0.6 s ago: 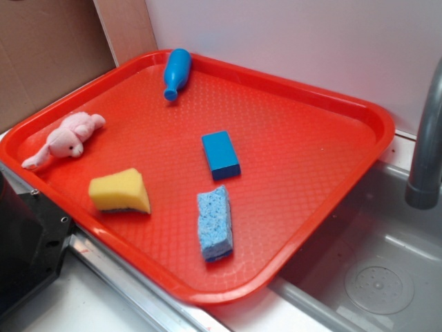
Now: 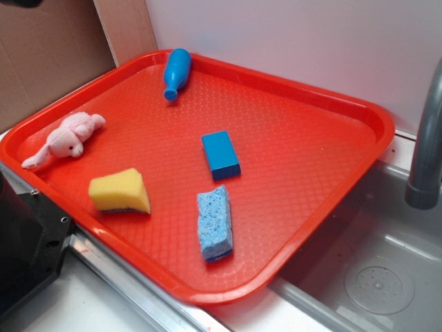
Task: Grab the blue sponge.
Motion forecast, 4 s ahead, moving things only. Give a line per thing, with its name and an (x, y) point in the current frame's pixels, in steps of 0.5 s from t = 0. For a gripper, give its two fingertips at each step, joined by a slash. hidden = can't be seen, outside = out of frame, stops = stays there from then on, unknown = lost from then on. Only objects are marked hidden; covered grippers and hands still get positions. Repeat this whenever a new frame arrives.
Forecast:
blue sponge: (215, 223) (215, 223) (215, 223) (216, 223) (223, 222) (206, 187) (173, 130) (140, 72) (120, 37)
robot's right gripper: outside (40, 42)/(107, 31) (123, 118)/(191, 93) (165, 195)/(232, 171) (197, 233)/(260, 214) (213, 239)/(257, 227) (175, 167)/(216, 158) (147, 86)/(184, 90) (125, 32)/(155, 33)

